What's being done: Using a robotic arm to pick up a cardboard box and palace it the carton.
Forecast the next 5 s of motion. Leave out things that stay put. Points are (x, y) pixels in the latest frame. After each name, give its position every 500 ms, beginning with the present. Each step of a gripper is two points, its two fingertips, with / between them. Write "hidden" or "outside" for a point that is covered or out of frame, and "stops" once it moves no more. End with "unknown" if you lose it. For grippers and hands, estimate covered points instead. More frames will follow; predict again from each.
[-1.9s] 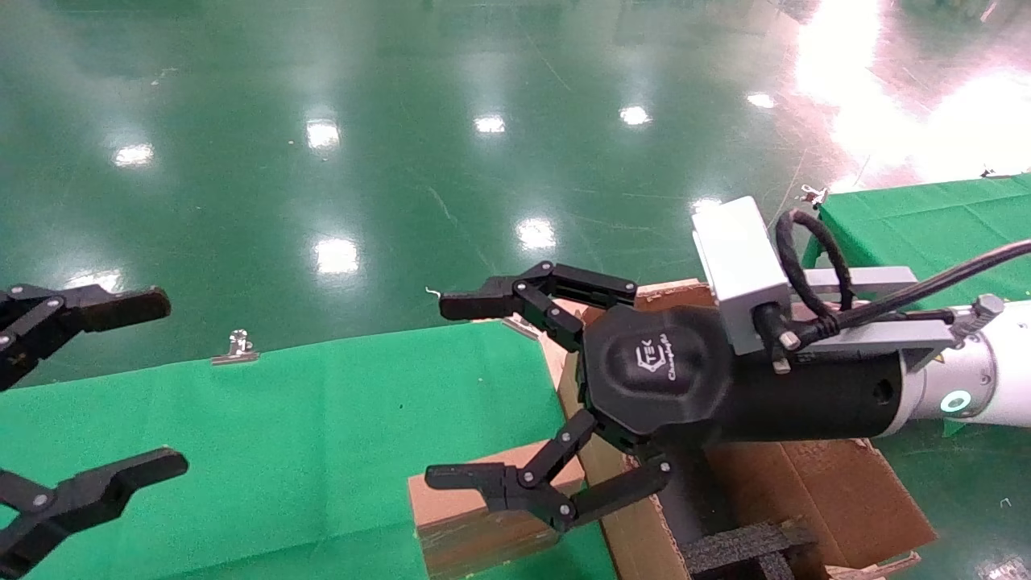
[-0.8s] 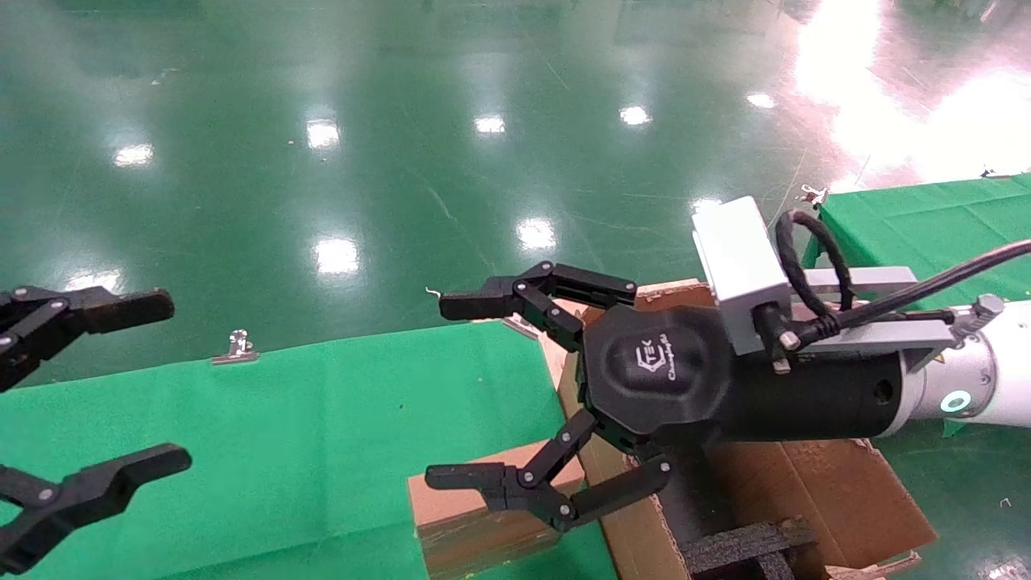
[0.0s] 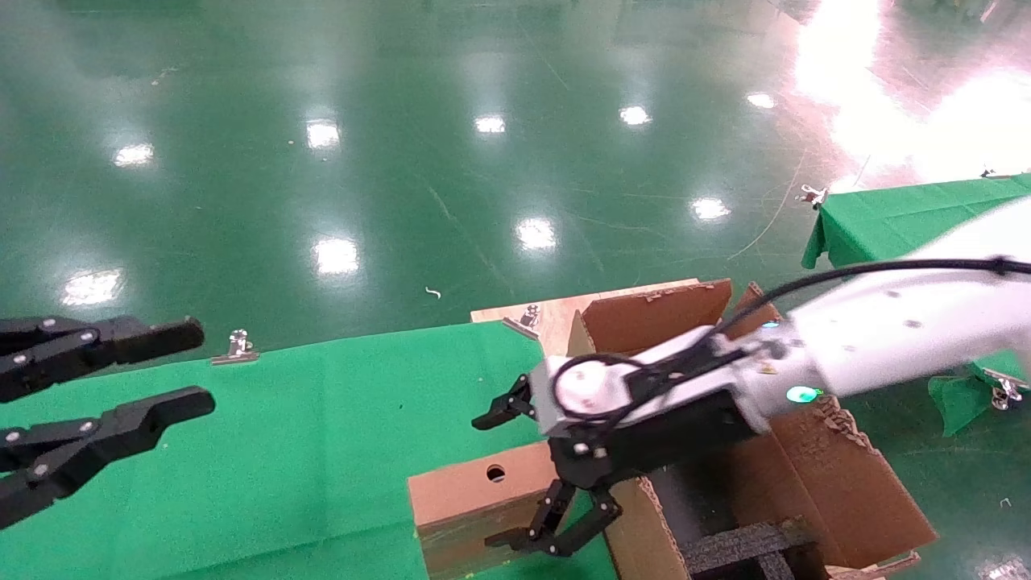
small cardboard box: (491, 509) (491, 509) (491, 509) (491, 509) (493, 504) (482, 443) (494, 299) (637, 259) (773, 316) (814, 333) (823, 350)
robot's left gripper: (78, 427)/(68, 352) (84, 397)/(80, 374) (83, 391)/(82, 379) (82, 409)/(75, 364) (67, 448)/(53, 339) (50, 474)/(34, 327) stops
robot's right gripper: (490, 530)/(477, 438) (515, 514)/(491, 438) (518, 512)/(490, 440) (514, 509)/(489, 444) (505, 499)/(489, 459) (489, 423)/(483, 398) (510, 279)/(505, 253) (682, 230)/(681, 206) (819, 296)/(822, 275) (824, 307)/(829, 290) (826, 323)/(838, 314)

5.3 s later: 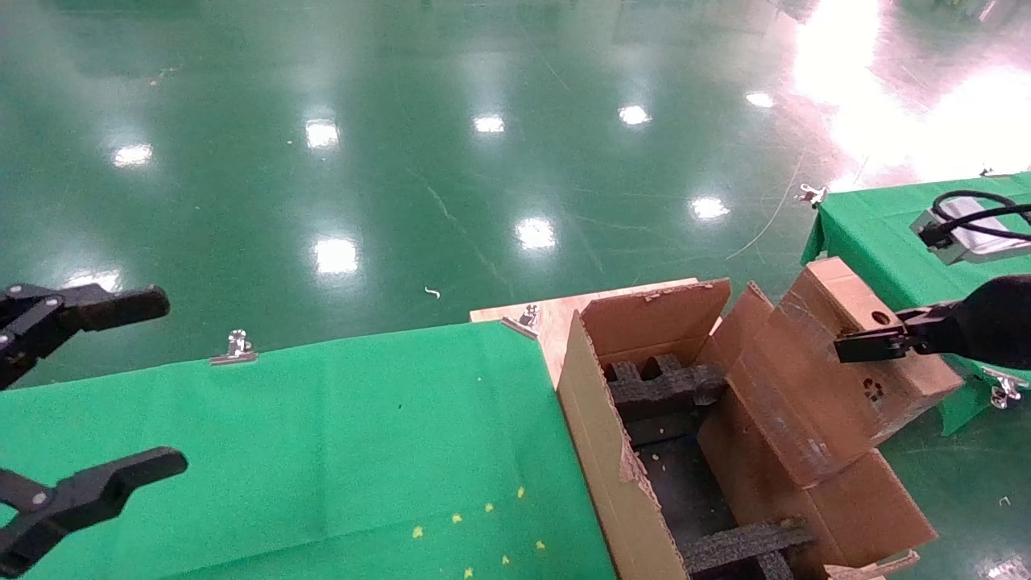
small cardboard box: (838, 371) (833, 371) (812, 388) (797, 404) (782, 415) (772, 430) (764, 448) (762, 451) (747, 449) (741, 458) (734, 466)
robot's right gripper: (838, 332)/(851, 326) (843, 339)/(856, 334) (826, 357)/(839, 353) (812, 372)/(824, 368) (788, 386)/(800, 382) (765, 417)/(776, 413) (761, 433)/(772, 429) (759, 435)/(771, 431) (756, 420)/(780, 412) (694, 318)/(738, 307) (617, 254)/(669, 245)

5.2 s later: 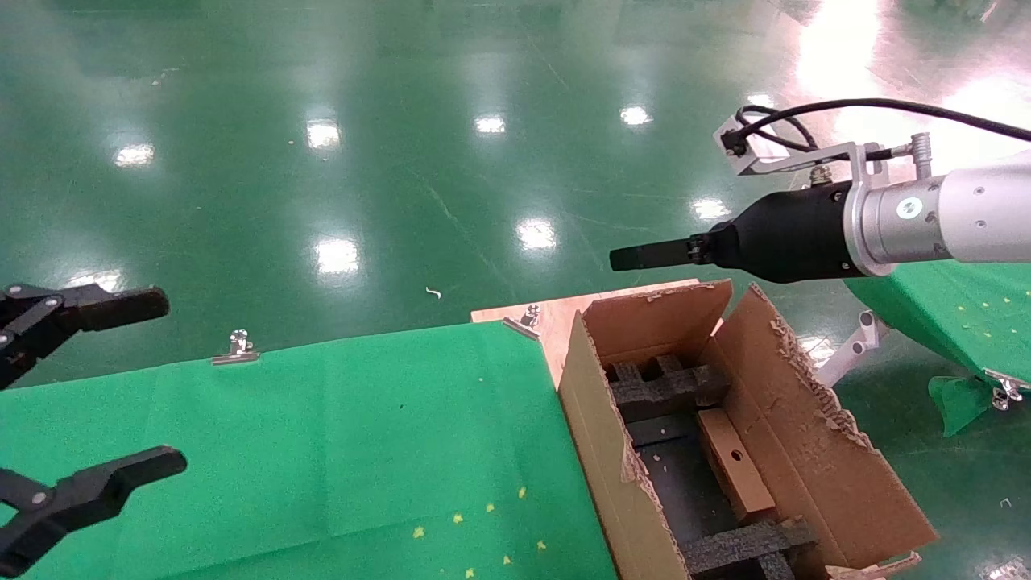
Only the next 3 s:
robot's left gripper: (45, 476)/(29, 325) (45, 476)/(29, 325) (45, 476)/(29, 325) (45, 476)/(29, 325) (46, 478)/(31, 326) (54, 490)/(41, 334) (63, 504)/(52, 343)
robot's right gripper: (608, 259)/(659, 248) (550, 304)/(596, 279) (487, 357)/(523, 309) (442, 409)/(465, 328) (430, 457)/(438, 331) (433, 467)/(438, 330) (433, 467)/(438, 330)

